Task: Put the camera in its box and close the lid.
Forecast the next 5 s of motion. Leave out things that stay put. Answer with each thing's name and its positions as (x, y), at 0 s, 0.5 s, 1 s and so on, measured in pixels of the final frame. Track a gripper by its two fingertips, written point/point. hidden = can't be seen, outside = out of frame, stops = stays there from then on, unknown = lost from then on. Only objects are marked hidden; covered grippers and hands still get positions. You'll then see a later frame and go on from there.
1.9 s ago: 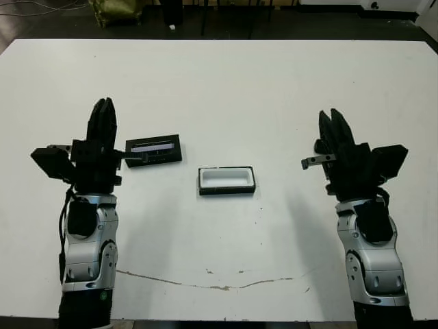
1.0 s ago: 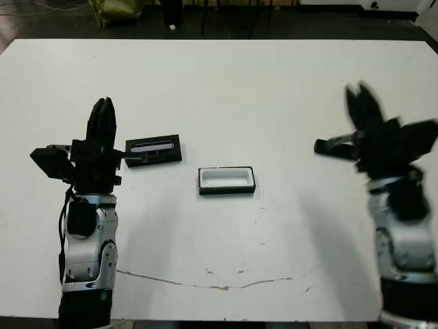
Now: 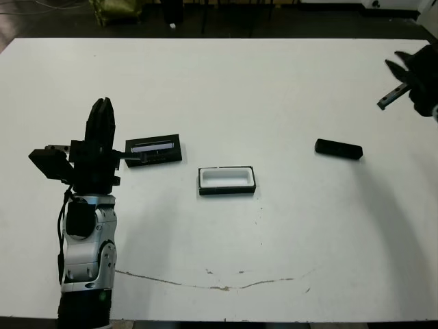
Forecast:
small black camera: (338, 149) (338, 149) (338, 149) (337, 150) (336, 150) (330, 152) (322, 155) (316, 158) stops
right gripper: (385, 60)/(395, 52) (377, 89)/(384, 82) (368, 119)/(374, 111) (361, 129)/(366, 122) (354, 139)/(359, 133) (345, 147)/(349, 140) (334, 153)/(338, 146) (324, 158)/(327, 152) (330, 153)/(334, 146) (344, 141)/(351, 133) (332, 138)/(345, 132)

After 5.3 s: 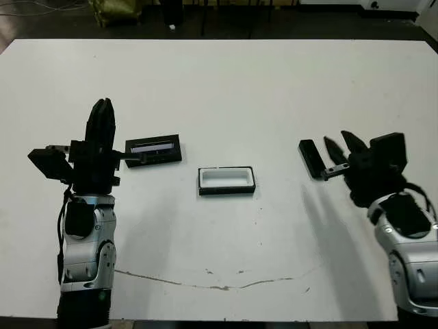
small black camera: (313, 159) (313, 159) (313, 159) (313, 159) (313, 159) (313, 159) (313, 159) (314, 159) (315, 158) (299, 141) (282, 123)
right gripper: (324, 136)/(342, 131) (298, 149)/(344, 136) (293, 154)/(348, 142) (291, 152)/(343, 144) (287, 156)/(338, 150) (290, 159)/(335, 154) (294, 162)/(332, 158) (302, 163)/(327, 159) (306, 163)/(327, 159) (292, 148)/(309, 138) (278, 132)/(291, 117)

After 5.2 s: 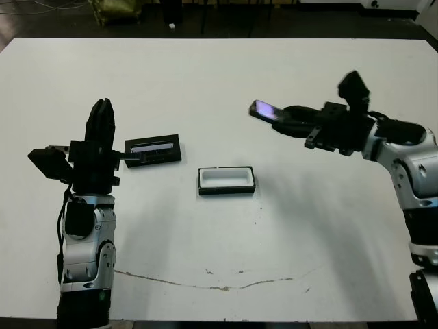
small black camera: (276, 116) (253, 135) (240, 150) (234, 163) (230, 165) (228, 164) (228, 166) (227, 171) (226, 174) stops
right gripper: (272, 126)/(283, 109) (253, 145)/(259, 125) (242, 159)/(245, 139) (237, 171)/(237, 152) (234, 173)/(233, 153) (232, 172)/(230, 153) (232, 174)/(230, 154) (231, 179)/(230, 160) (230, 181)/(229, 162) (228, 183)/(227, 163) (226, 183)/(225, 162)

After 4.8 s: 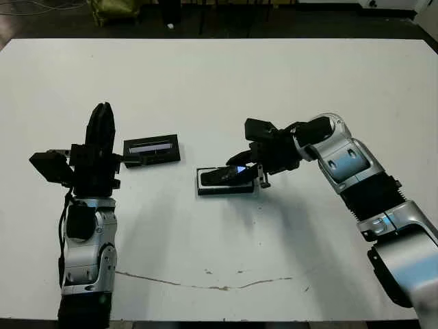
left gripper: (101, 104)/(107, 103) (101, 104)/(107, 103) (101, 105)/(107, 104) (101, 99)/(108, 99) (105, 71)/(112, 74) (112, 63)/(119, 67) (124, 83)/(130, 91) (135, 105)/(139, 113) (140, 125)/(142, 133) (137, 132)/(139, 138) (136, 133)/(137, 139)
right gripper: (227, 184)/(226, 164) (224, 185)/(224, 158) (224, 188)/(225, 141) (235, 159)/(242, 116) (284, 138)/(292, 117) (313, 125)/(321, 119) (313, 126)/(321, 120) (313, 127)/(321, 121) (314, 128)/(322, 122) (314, 131)/(322, 125) (314, 133)/(321, 127)

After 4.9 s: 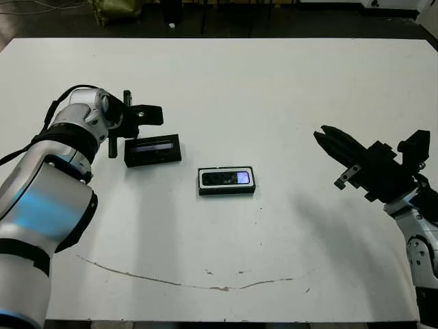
black box lid: (153, 151) (154, 152) (155, 157) (156, 163) (157, 164) (159, 166) stops
left gripper: (136, 132)/(138, 138) (136, 136)/(136, 142) (139, 142)/(136, 148) (140, 151)/(136, 158) (138, 155)/(134, 162) (139, 162)/(135, 168) (140, 165)/(136, 171) (139, 166)/(135, 173) (119, 145)/(120, 152) (86, 109)/(97, 117) (92, 123)/(117, 136)
right gripper: (314, 133)/(321, 127) (315, 135)/(322, 129) (314, 136)/(322, 130) (315, 135)/(323, 129) (316, 135)/(324, 129) (315, 137)/(323, 131) (316, 139)/(323, 133) (316, 139)/(323, 134) (313, 140)/(320, 135) (310, 142)/(317, 137) (309, 143)/(317, 137)

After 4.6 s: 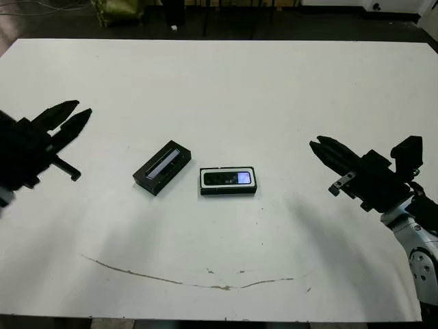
left gripper: (79, 101)/(92, 110) (95, 128)/(124, 142) (112, 155)/(156, 175) (122, 154)/(163, 181) (134, 163)/(171, 186) (128, 161)/(167, 182) (130, 161)/(170, 184) (131, 161)/(170, 183) (132, 162)/(170, 184) stops
right gripper: (309, 143)/(317, 137) (309, 143)/(317, 137) (309, 144)/(317, 138) (306, 147)/(313, 142) (305, 149)/(312, 143) stops

